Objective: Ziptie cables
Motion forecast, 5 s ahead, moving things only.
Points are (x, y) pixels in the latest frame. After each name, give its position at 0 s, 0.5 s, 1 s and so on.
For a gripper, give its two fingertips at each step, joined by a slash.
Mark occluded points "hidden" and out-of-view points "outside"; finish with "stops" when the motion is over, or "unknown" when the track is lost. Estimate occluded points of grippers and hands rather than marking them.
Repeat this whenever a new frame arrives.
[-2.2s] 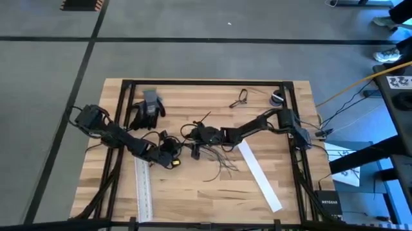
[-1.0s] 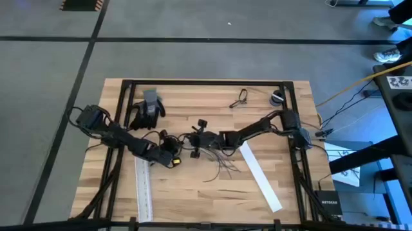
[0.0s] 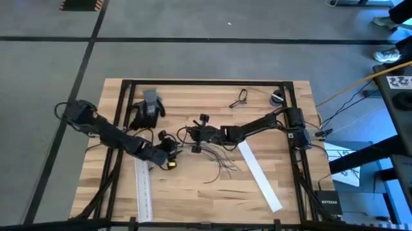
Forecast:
grey cable bundle: (198, 153) (198, 154) (198, 154) (199, 155) (200, 155) (201, 156) (203, 156) (209, 157) (220, 157) (225, 156) (225, 154)
black zip tie: (186, 133) (183, 130) (180, 127) (178, 126) (184, 126) (192, 125) (198, 125) (204, 125) (216, 122) (222, 119) (223, 116)
white slotted cable duct: (142, 178) (142, 178) (142, 178) (142, 178) (141, 179) (139, 180) (138, 180) (144, 179) (158, 172) (176, 161) (182, 160)
left gripper: (183, 151)/(178, 142) (180, 152)/(176, 144) (177, 152)/(174, 146) (168, 156)/(165, 152) (157, 163)/(153, 160) (148, 171)/(141, 169) (143, 175)/(134, 174) (149, 176)/(140, 174) (163, 175)/(156, 169) (181, 166)/(179, 156) (186, 165)/(186, 154)
right gripper: (185, 143)/(186, 129) (187, 144)/(188, 130) (190, 146)/(189, 130) (185, 149)/(185, 140) (183, 150)/(183, 145) (187, 149)/(187, 145) (189, 148)/(189, 144) (196, 148)/(196, 145) (209, 147)/(209, 143) (215, 145)/(215, 141) (216, 143)/(216, 139)

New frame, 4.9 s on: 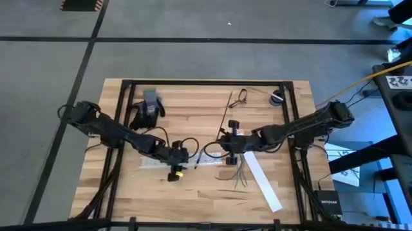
grey cable bundle: (226, 154) (223, 153) (221, 152) (216, 154) (205, 158) (198, 163) (192, 164) stops
black zip tie: (223, 117) (222, 114) (220, 112) (219, 117) (207, 127) (198, 135) (188, 140) (184, 140) (180, 141) stops
left gripper: (185, 166)/(185, 155) (190, 162)/(190, 152) (193, 161)/(193, 152) (186, 156)/(185, 150) (173, 156)/(171, 152) (160, 162)/(159, 158) (152, 166)/(151, 162) (157, 167)/(155, 162) (162, 167)/(159, 161) (169, 166)/(165, 159) (175, 160)/(173, 155)
right gripper: (216, 143)/(216, 139) (213, 141)/(213, 137) (211, 140)/(211, 136) (209, 145)/(209, 141) (199, 153)/(199, 150) (186, 160)/(186, 156) (178, 163)/(178, 159) (191, 159)/(191, 152) (203, 154)/(204, 144) (215, 150)/(215, 138) (228, 147)/(229, 136)

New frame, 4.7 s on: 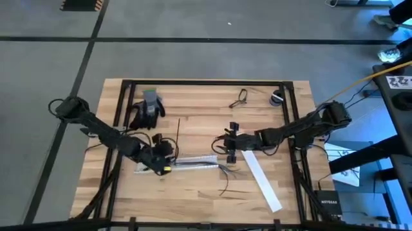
flat white duct cover: (257, 172) (257, 172) (257, 171) (255, 171) (255, 169) (256, 167) (257, 164) (259, 161) stops
right gripper: (217, 148)/(218, 137) (236, 146)/(237, 135) (239, 156)/(242, 147) (236, 157)/(241, 148) (236, 157)/(241, 148) (236, 158)/(242, 148) (236, 156)/(243, 146) (237, 155)/(243, 144) (237, 153)/(243, 142) (236, 150)/(242, 140) (236, 148)/(241, 139)

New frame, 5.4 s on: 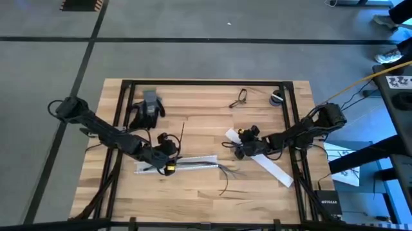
black zip tie: (180, 143) (182, 146) (186, 148) (190, 149) (194, 151) (194, 151) (193, 154) (194, 155) (193, 156) (191, 155) (190, 155)
flat white duct cover: (259, 158) (258, 157) (257, 157) (256, 157) (256, 157) (256, 157) (256, 157) (255, 157) (254, 159) (253, 162) (250, 163)
left gripper: (179, 159)/(178, 156) (182, 160)/(181, 157) (191, 162)/(192, 155) (199, 163)/(203, 153) (206, 166)/(206, 154) (207, 166)/(207, 153) (210, 169)/(211, 155) (214, 169)/(214, 157) (214, 169)/(214, 158) (212, 169)/(212, 158) (210, 169)/(210, 158)
right gripper: (236, 148)/(241, 139) (234, 148)/(239, 137) (231, 147)/(236, 137) (229, 146)/(232, 136) (229, 146)/(232, 136) (229, 146)/(232, 136) (229, 146)/(232, 136) (228, 148)/(232, 137) (226, 153)/(229, 143) (224, 162)/(226, 151) (221, 168)/(222, 157)

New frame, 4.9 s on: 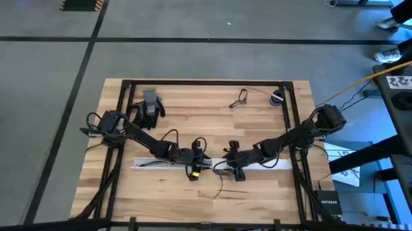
flat white duct cover: (252, 164) (248, 164) (249, 165) (249, 165) (247, 165) (246, 165) (245, 165) (244, 167) (241, 166) stops
left gripper: (210, 169)/(210, 158) (209, 169)/(209, 158) (209, 169)/(209, 158) (209, 169)/(209, 158) (208, 169)/(208, 158) (203, 169)/(204, 158) stops
right gripper: (223, 169)/(223, 158) (219, 168)/(220, 157) (218, 169)/(218, 158) (217, 170)/(217, 159) (215, 170)/(215, 159) (214, 170)/(214, 159) (213, 169)/(213, 158) (212, 171)/(212, 160) (209, 170)/(209, 159) stops

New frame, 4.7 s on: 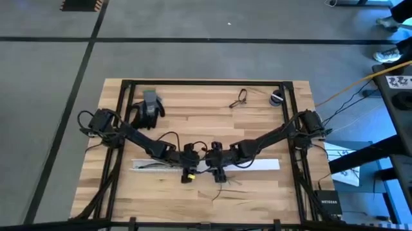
flat white duct cover: (239, 165) (239, 164) (240, 164) (241, 163) (237, 165) (233, 166) (231, 167) (233, 165) stops

